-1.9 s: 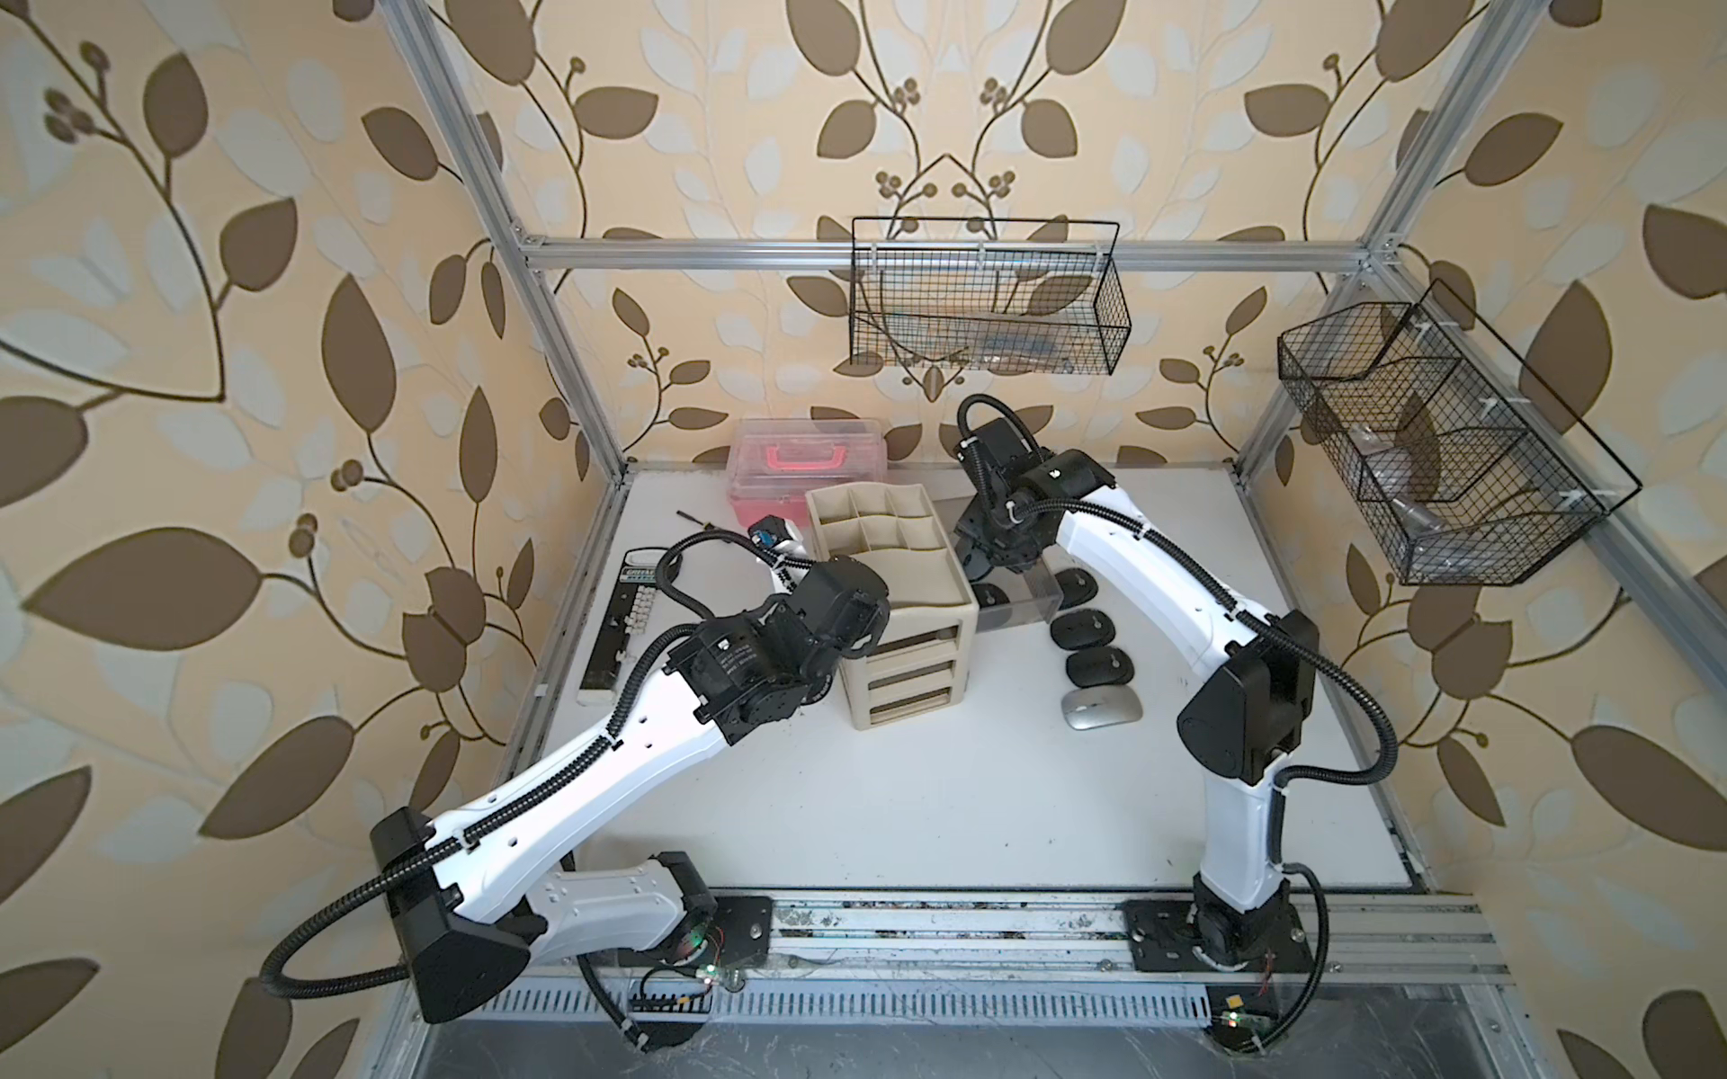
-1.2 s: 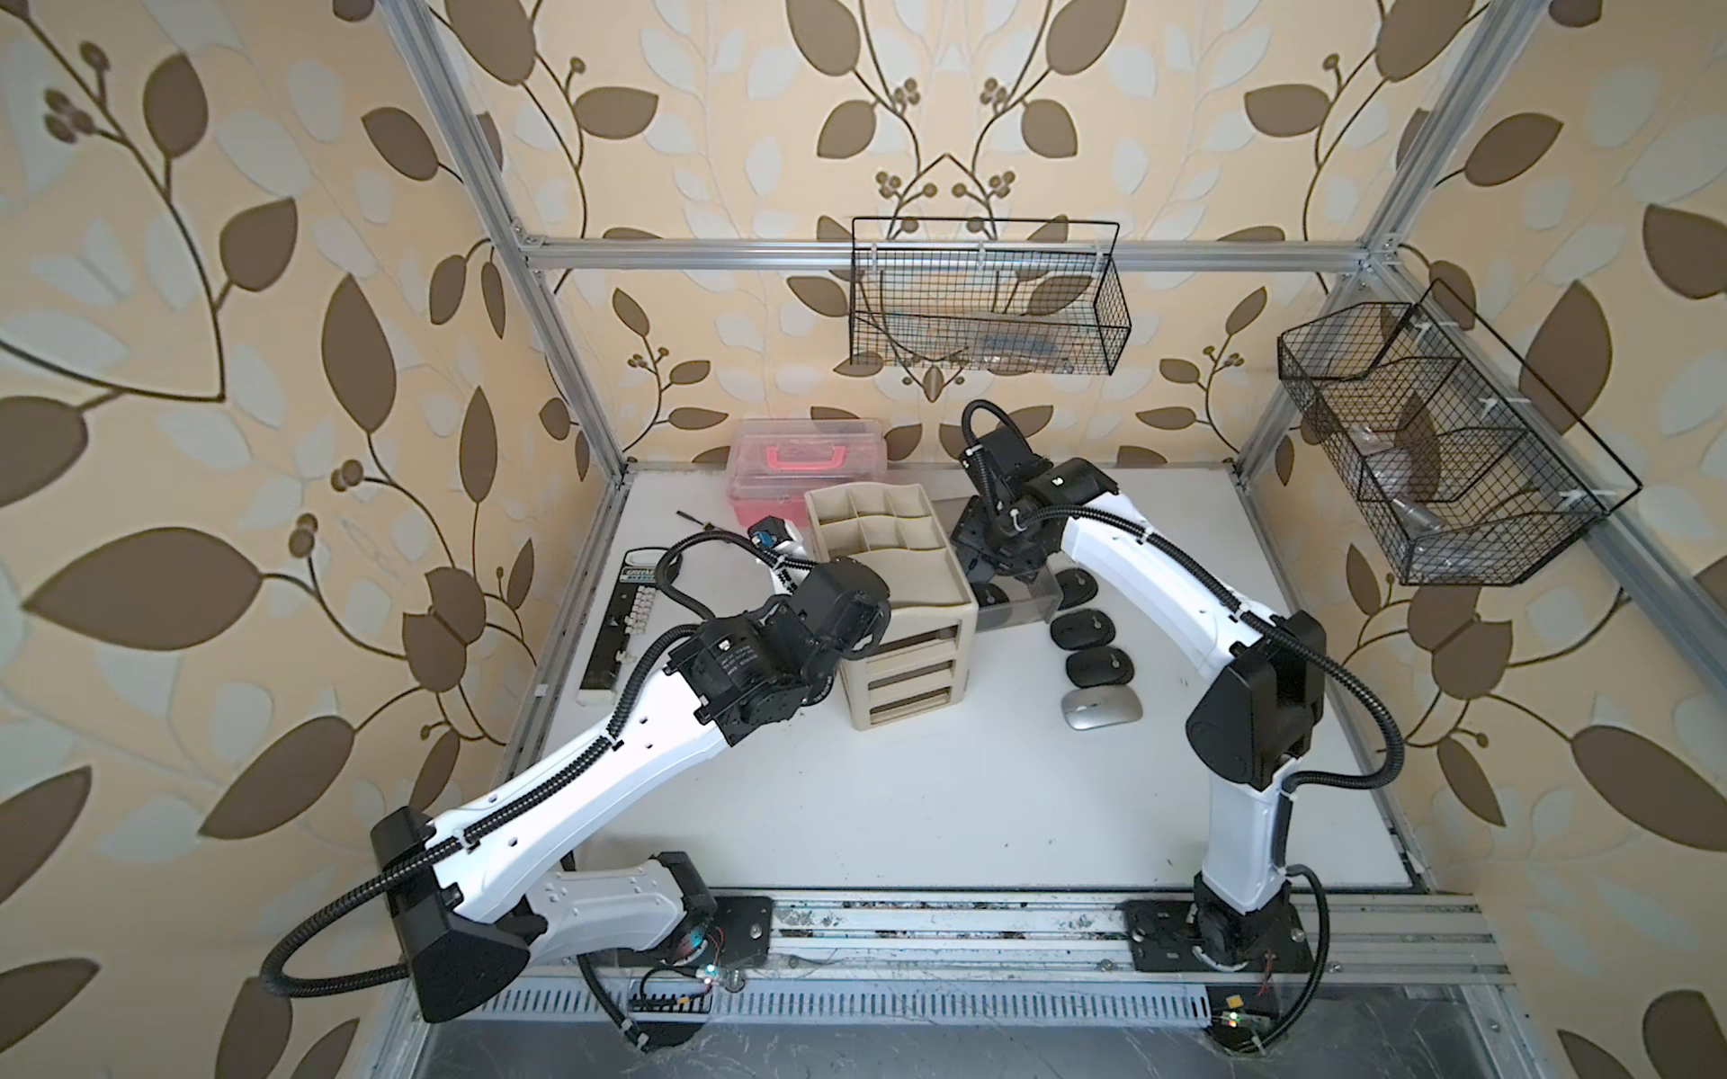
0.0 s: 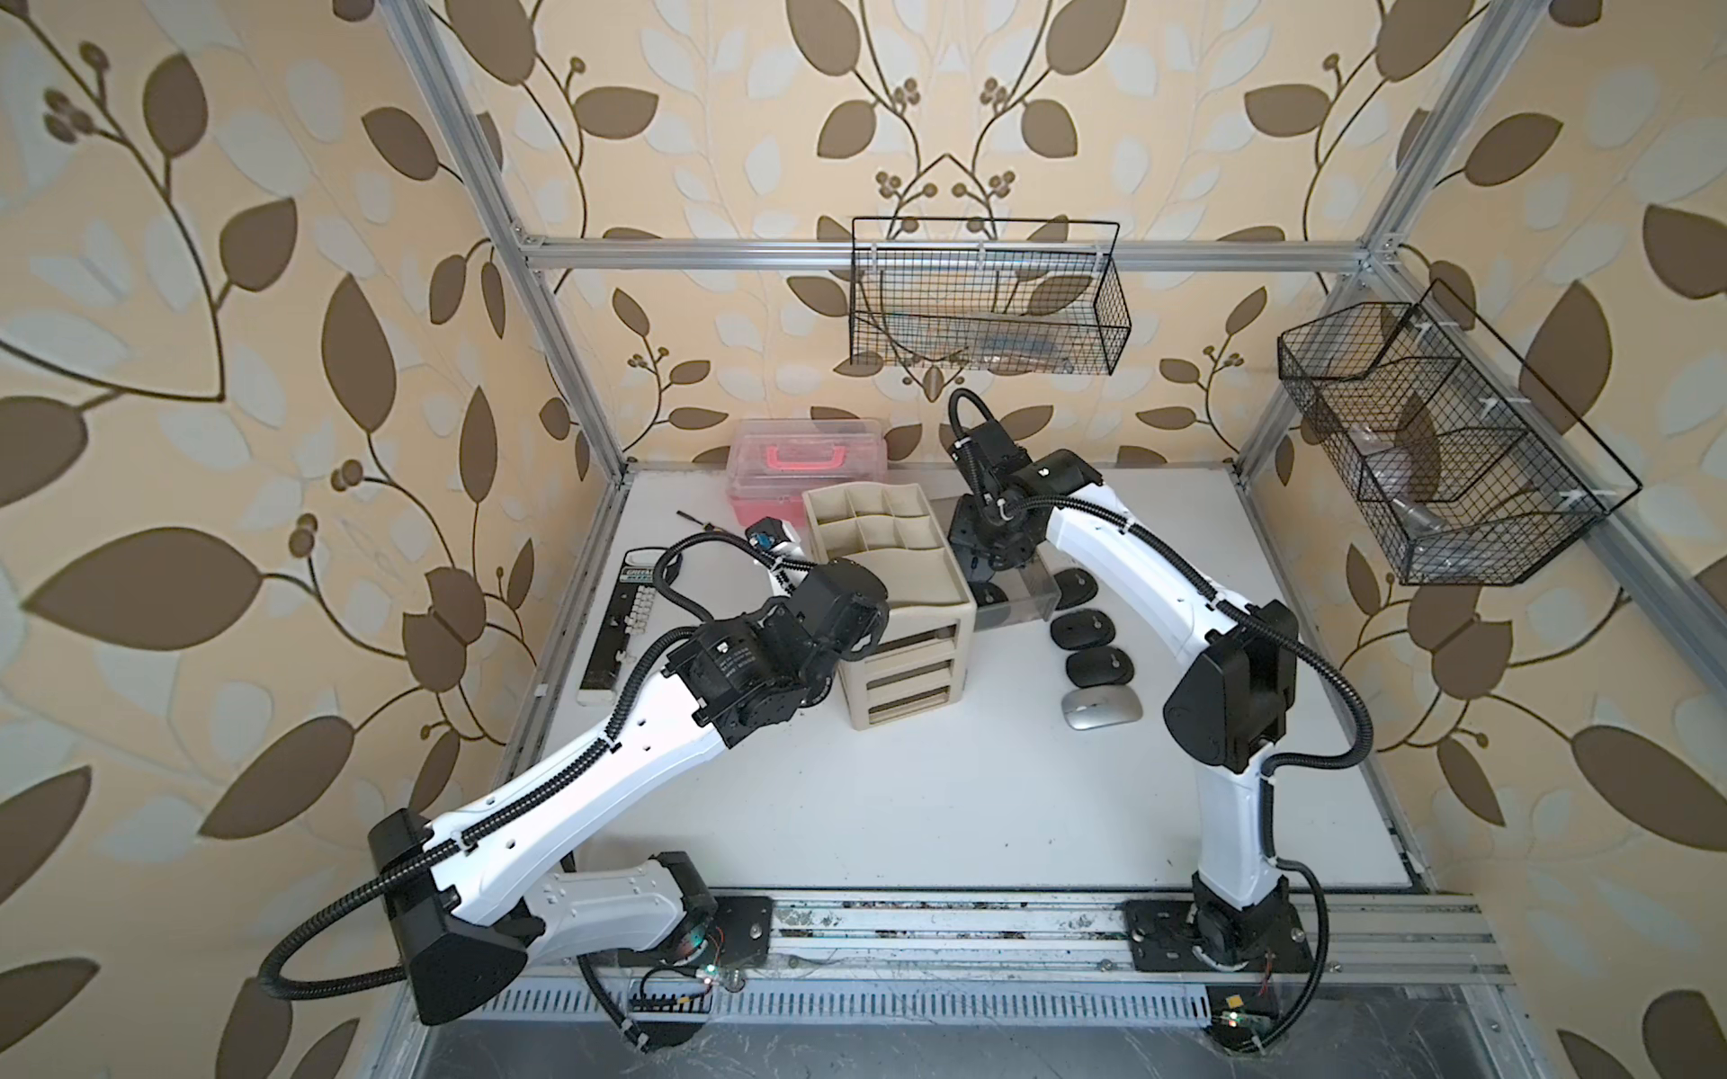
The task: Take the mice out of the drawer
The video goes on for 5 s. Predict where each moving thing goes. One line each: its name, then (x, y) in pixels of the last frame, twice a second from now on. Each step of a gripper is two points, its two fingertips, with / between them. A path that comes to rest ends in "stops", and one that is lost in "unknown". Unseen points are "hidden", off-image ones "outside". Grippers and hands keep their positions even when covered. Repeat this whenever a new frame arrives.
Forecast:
dark gray mouse: (977, 553) (990, 539) (1066, 534) (1081, 613) (1097, 692) (1109, 755) stops
robot's left gripper: (837, 589)/(841, 586) (833, 589)/(837, 586) (822, 586)/(826, 584) (805, 589)/(810, 587) (804, 592)/(809, 590) (805, 592)/(809, 590) (808, 602)/(813, 600) stops
robot's right gripper: (958, 539)/(996, 551) (975, 525)/(1014, 536) (1055, 508)/(1093, 530) (1142, 688)/(1173, 723) (1108, 733)/(1135, 769) (1111, 704)/(1145, 755) (1083, 561)/(1130, 595) (972, 594)/(1009, 595) (963, 624)/(988, 623) (980, 588)/(1005, 586) (967, 629)/(1000, 633)

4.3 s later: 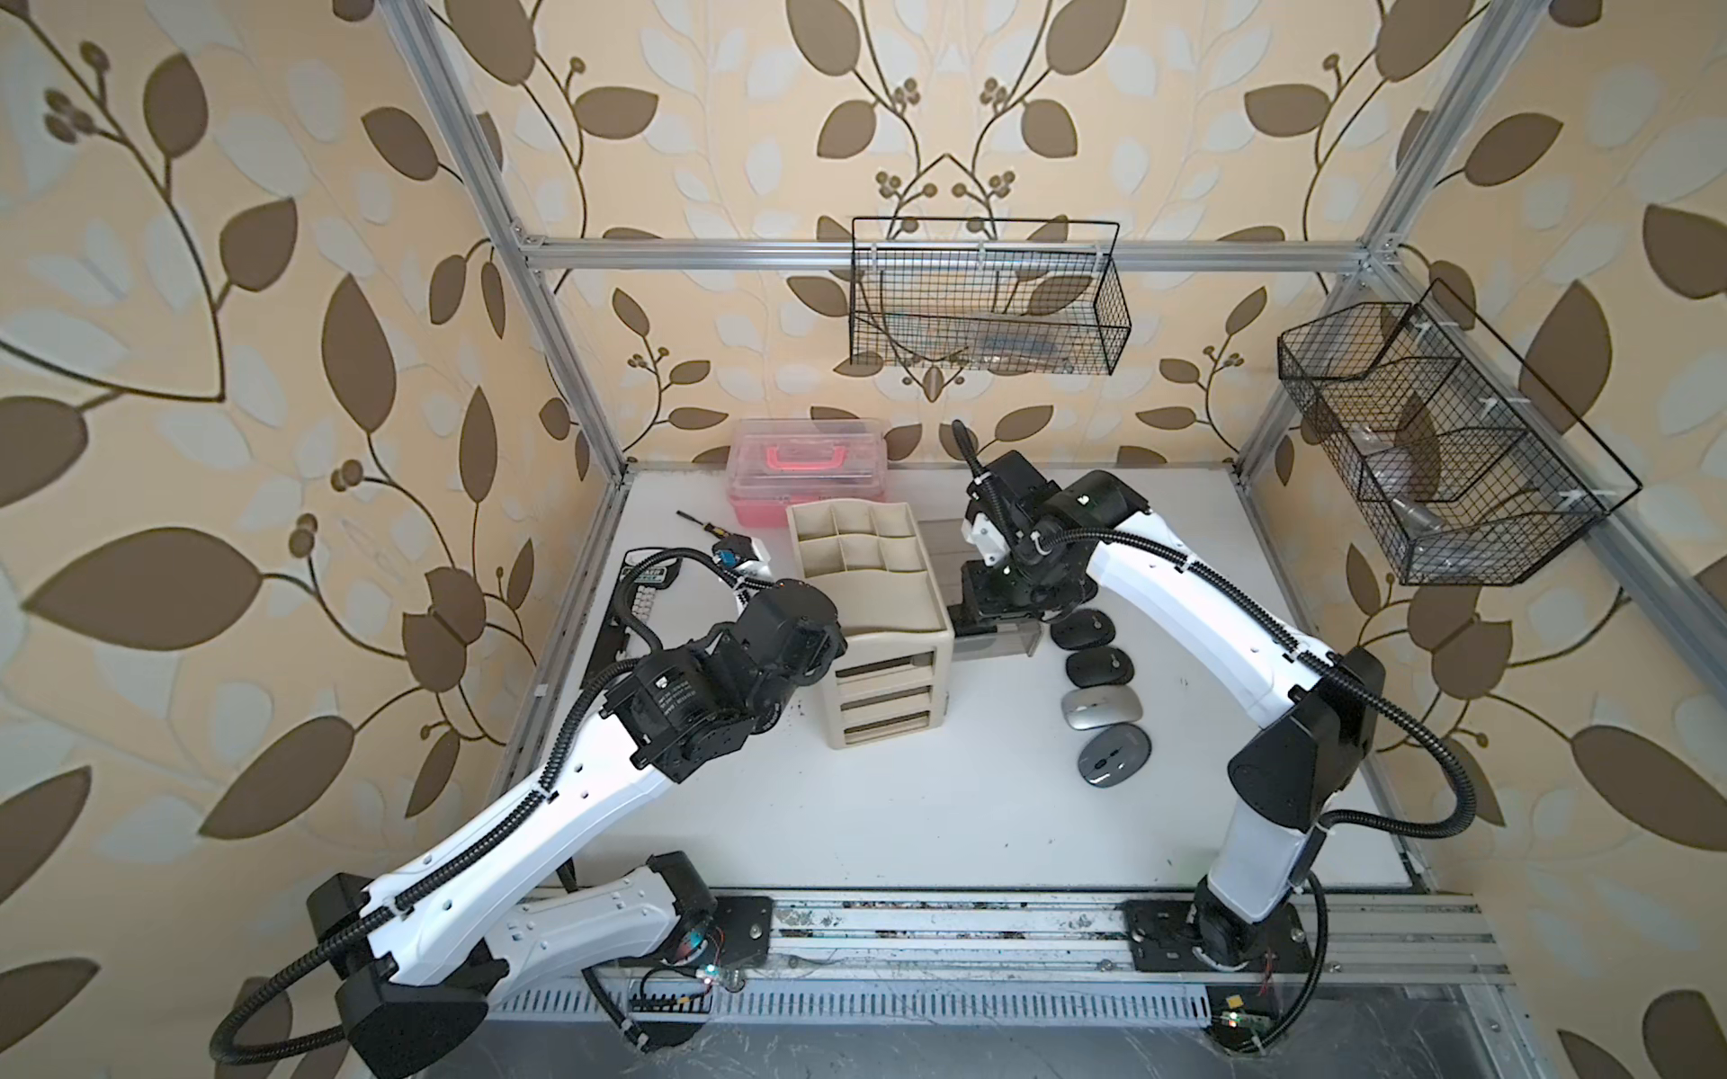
black mouse: (969, 620) (972, 623) (974, 626) (971, 621) (969, 616) (977, 601) (983, 589) (977, 586) stops
robot's right gripper: (963, 621)/(988, 619) (970, 591)/(1001, 591) (958, 625)/(992, 633) (965, 573)/(999, 579) (957, 604)/(996, 602) (964, 611)/(1004, 603) (975, 569)/(1021, 571) (966, 584)/(1010, 610) (956, 556)/(1001, 583) (956, 546)/(1003, 571) (960, 559)/(1012, 582)

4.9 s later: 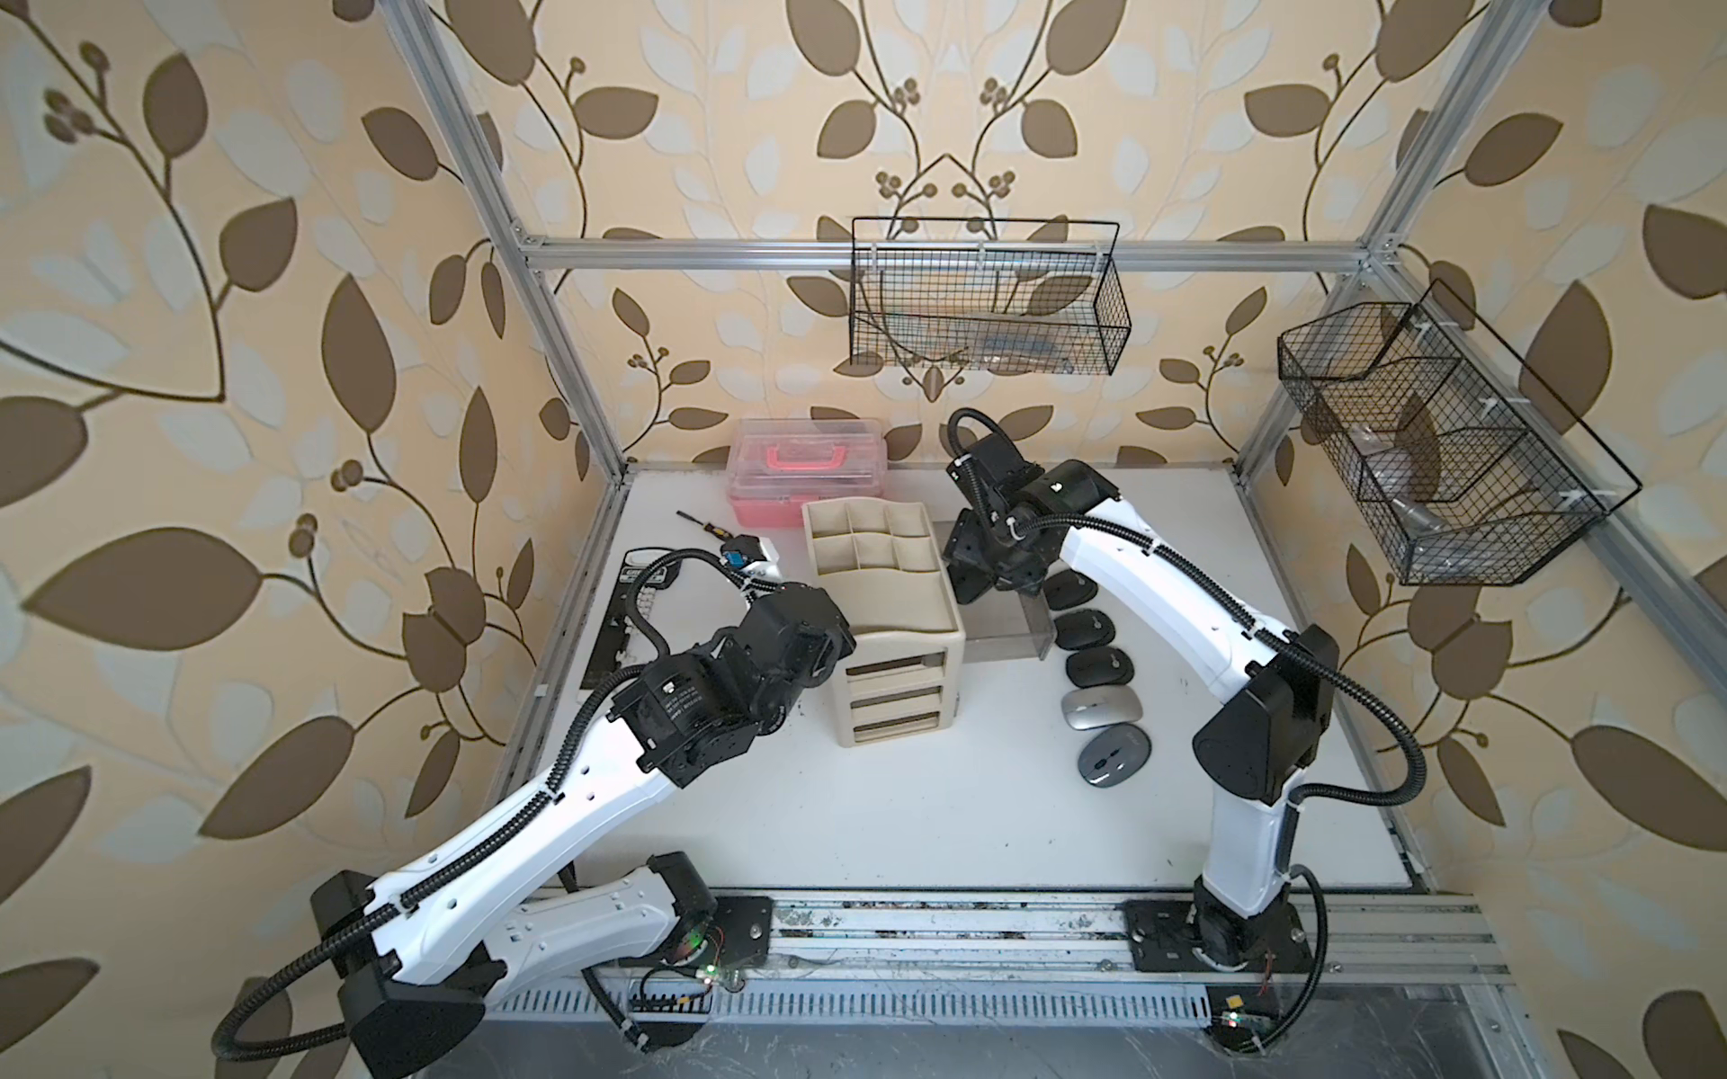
beige desktop organizer: (885, 618) (883, 617) (882, 616) (880, 615) (879, 614) (878, 613) (874, 613) (861, 618) (847, 622) stops
translucent gray drawer: (990, 588) (988, 586) (985, 584) (982, 583) (981, 581) (980, 579) (977, 578) (963, 581) (950, 583) stops
black mouse: (969, 577) (967, 576) (965, 575) (963, 575) (986, 565) (1008, 555) (1027, 548) (1033, 548) (1039, 548) (1046, 547) (1055, 546)
robot's left gripper: (821, 603)/(826, 601) (820, 603)/(824, 601) (819, 602)/(823, 600) (818, 602)/(822, 600) (817, 602)/(821, 600) (815, 602)/(819, 599) (812, 598)/(816, 596) (785, 606)/(790, 603) stops
robot's right gripper: (959, 555)/(1010, 578) (951, 549)/(998, 575) (950, 554)/(995, 575) (951, 555)/(988, 573) (954, 564)/(991, 578) (967, 549)/(1004, 563) (1033, 505)/(1066, 529) (1061, 514)/(1086, 543) (1053, 534)/(1070, 563) stops

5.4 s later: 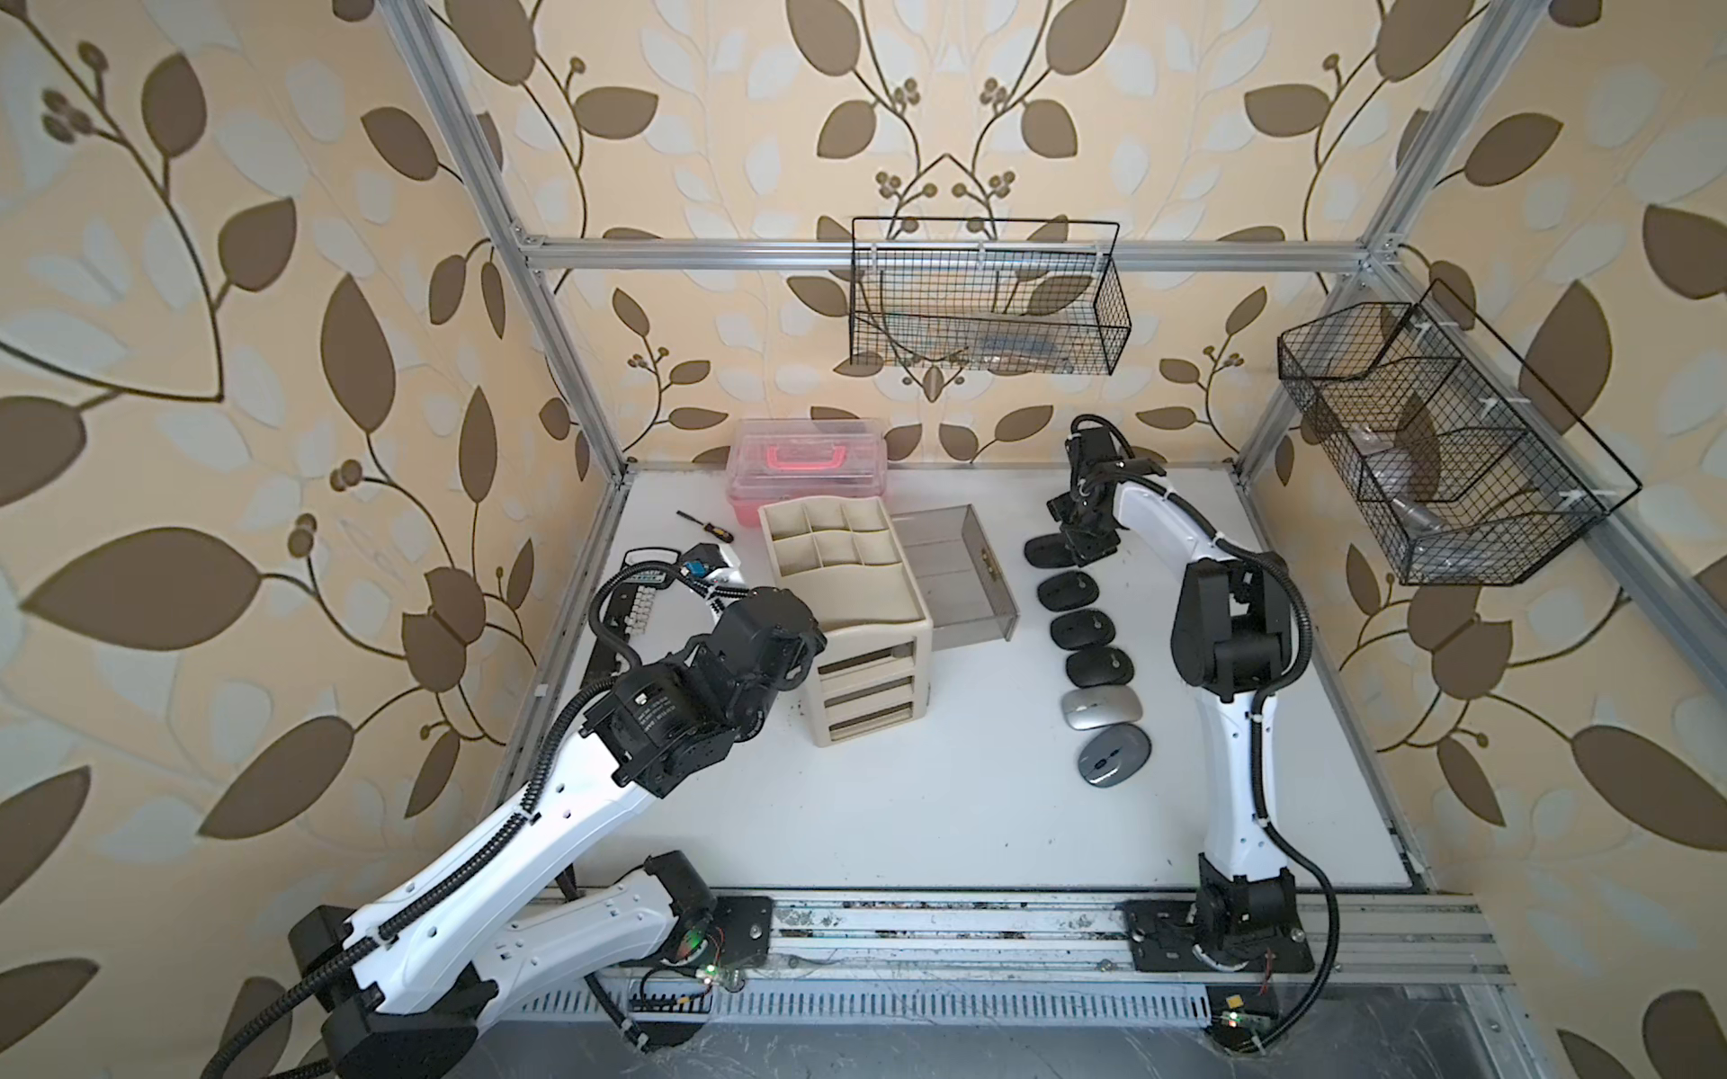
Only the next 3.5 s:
beige desktop organizer: (850, 618) (861, 604) (906, 600) stops
robot's left gripper: (790, 606)/(794, 603) (800, 591)/(804, 589) (842, 582)/(846, 581) (828, 597)/(875, 582) (609, 649)/(683, 614) (657, 669)/(721, 650) (662, 641)/(726, 624) (677, 636)/(741, 625)
robot's right gripper: (1062, 519)/(1081, 556) (1051, 518)/(1081, 548) (991, 552)/(1026, 568) (1049, 560)/(1096, 579) (1179, 641)/(1245, 672) (1137, 620)/(1205, 630) (1127, 626)/(1194, 629) (1123, 626)/(1189, 628)

